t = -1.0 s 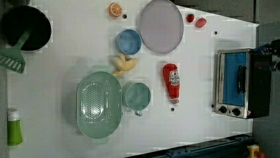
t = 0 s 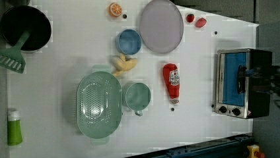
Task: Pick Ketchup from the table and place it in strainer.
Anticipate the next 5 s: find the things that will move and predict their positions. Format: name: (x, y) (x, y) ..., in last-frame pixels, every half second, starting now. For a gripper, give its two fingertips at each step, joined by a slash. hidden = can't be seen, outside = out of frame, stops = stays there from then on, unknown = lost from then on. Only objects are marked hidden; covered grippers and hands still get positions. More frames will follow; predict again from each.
red plush ketchup bottle: (172, 82) (172, 82) (172, 82) (173, 82) (178, 82) (183, 82) (183, 84) (170, 91) (158, 98) (140, 101) (120, 101)
robot gripper: (241, 74)/(253, 89) (197, 85)/(202, 84) (187, 80)/(192, 80) (176, 81)/(181, 82) (178, 82)/(182, 83) (179, 83)/(184, 84) (177, 86)/(183, 87) (163, 94)/(169, 96) (149, 103)/(155, 105) (134, 105)/(139, 107) (118, 105)/(122, 107)

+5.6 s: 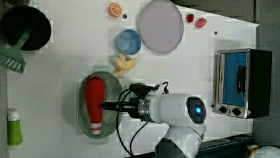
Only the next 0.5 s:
robot gripper: (99, 105)/(103, 106) (140, 92)/(146, 92)

